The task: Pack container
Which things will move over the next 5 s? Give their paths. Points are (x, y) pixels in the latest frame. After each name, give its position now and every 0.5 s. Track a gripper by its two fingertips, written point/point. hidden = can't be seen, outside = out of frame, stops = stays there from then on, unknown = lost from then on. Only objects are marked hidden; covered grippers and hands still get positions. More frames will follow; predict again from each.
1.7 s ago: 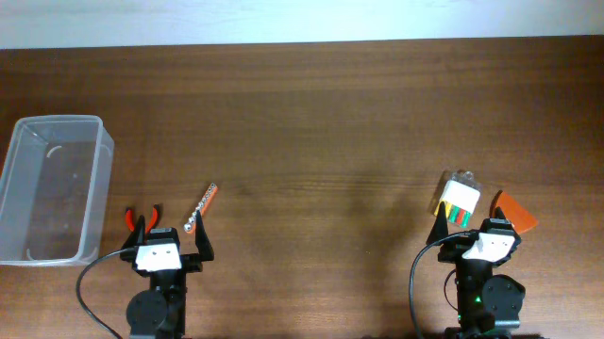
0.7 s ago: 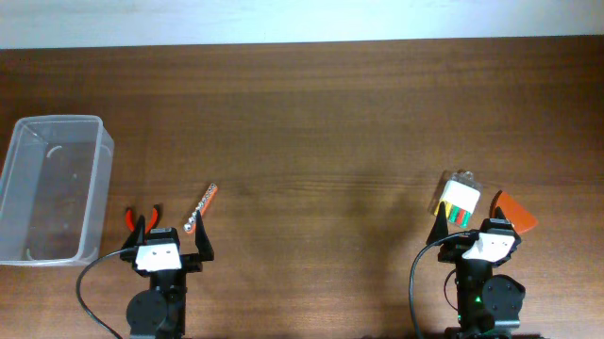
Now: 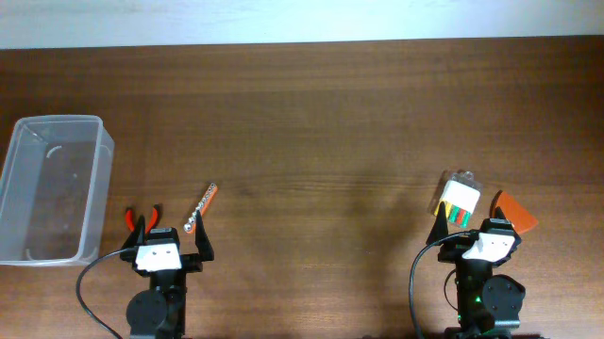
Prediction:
robot's left gripper: (145, 217)/(197, 214) (145, 217)/(197, 213) (160, 218)/(209, 219) (167, 222)/(215, 224) (139, 225)/(193, 218) (112, 230)/(159, 204) (58, 275)/(69, 222) (64, 286)/(66, 236) (49, 289)/(54, 240) (49, 289)/(57, 246) (52, 278)/(56, 261)
robot's right gripper: (443, 203)/(494, 209) (443, 203)/(494, 209) (443, 203)/(495, 208) (440, 203)/(490, 207) (426, 213)/(475, 210) (414, 216)/(460, 216) (407, 225)/(451, 227) (411, 211)/(456, 214) (416, 210)/(462, 213) stops

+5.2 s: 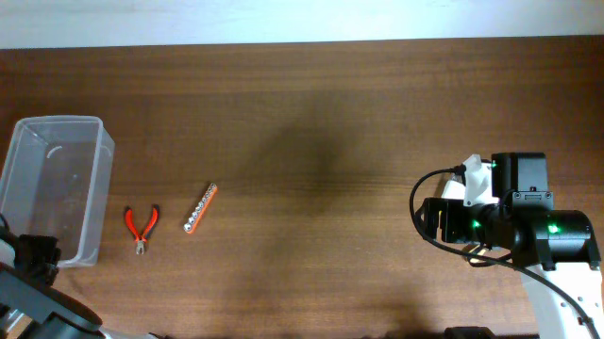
clear plastic container: (57, 191) (61, 192) (88, 182) (192, 159) (296, 136) (303, 154) (309, 172) (315, 190) (317, 188) (322, 185) (323, 184)
robot's left gripper: (53, 275)/(55, 265) (55, 267)/(55, 266) (52, 245)/(52, 245) (107, 148)/(107, 148) (224, 148)/(225, 148) (249, 168)/(250, 168) (247, 190)/(248, 190) (246, 199)/(246, 199) (243, 201)/(247, 201) (231, 201)/(255, 201) (232, 195)/(257, 196)
robot's right gripper: (418, 216)/(465, 218) (418, 216)/(465, 219) (417, 216)/(465, 218) (430, 201)/(481, 203) (442, 202)/(496, 206) (467, 205)/(521, 219) stops

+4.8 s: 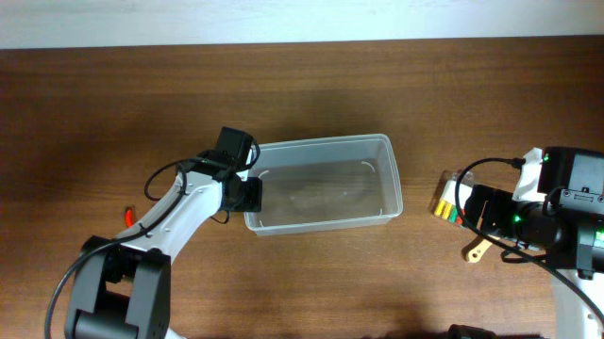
robot's left gripper: (232, 199)/(256, 199) (233, 184)/(260, 185) (216, 161)/(251, 162) (80, 181)/(135, 158) (73, 212)/(117, 179) stops
robot's right gripper: (467, 205)/(521, 220) (467, 205)/(521, 220) (466, 202)/(520, 218) (485, 195)/(541, 216) (539, 204)/(581, 250) (498, 218)/(529, 258) (486, 225)/(515, 262) (465, 223)/(498, 255) (468, 224)/(497, 253) (476, 231)/(490, 245) (479, 234)/(484, 239)

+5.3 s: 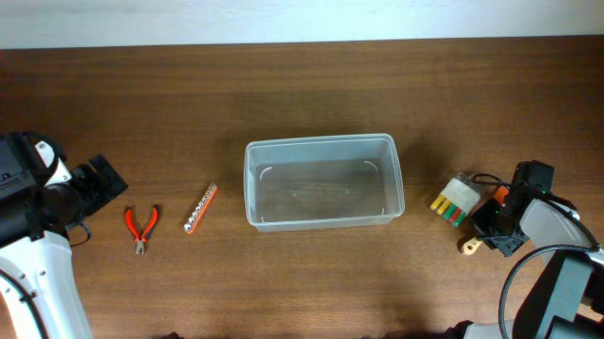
orange scraper with wooden handle: (499, 220) (508, 199) (456, 136) (371, 135) (324, 180) (321, 188) (322, 193) stops
robot's right gripper: (480, 234)/(482, 236) (485, 230)/(487, 232) (462, 147)/(465, 147) (364, 161)/(365, 158) (339, 193)/(340, 191) (338, 206)/(346, 187) (411, 115)/(463, 108) (475, 143)/(519, 173) (445, 176)/(475, 210) (451, 185)/(480, 219) (452, 185)/(481, 218)

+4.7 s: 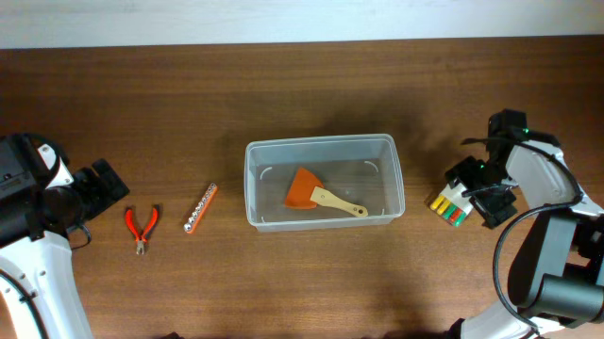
pack of colourful screwdrivers: (458, 199) (458, 199) (458, 199) (458, 199) (457, 199) (458, 199) (460, 201) (441, 182) (389, 135) (341, 175) (341, 192)
robot's right gripper: (454, 188)/(483, 222) (451, 185)/(480, 218) (447, 183)/(479, 213) (444, 187)/(475, 217) (447, 188)/(479, 217) (451, 191)/(474, 211) (452, 192)/(473, 210) (460, 151)/(486, 165) (364, 144)/(384, 122) (329, 187)/(334, 160) (336, 212)/(340, 186)

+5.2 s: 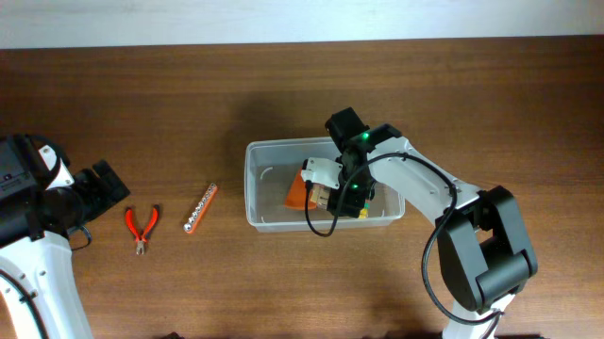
orange socket rail: (200, 208) (200, 208) (200, 208) (200, 208) (200, 208) (200, 208) (200, 208) (200, 208) (203, 209) (209, 179) (279, 161)
robot's left gripper: (75, 213)/(120, 182) (73, 207)/(121, 180) (154, 165)/(203, 179) (180, 161)/(221, 177) (184, 171)/(222, 186) (191, 199)/(227, 212) (190, 202)/(223, 214) (197, 208)/(211, 213) (201, 210)/(206, 211) (196, 165)/(202, 167) (282, 156)/(284, 162)
robot's right gripper: (335, 214)/(340, 183) (327, 173)/(346, 135) (498, 76)/(562, 79) (514, 148)/(568, 173) (457, 202)/(504, 219) stops

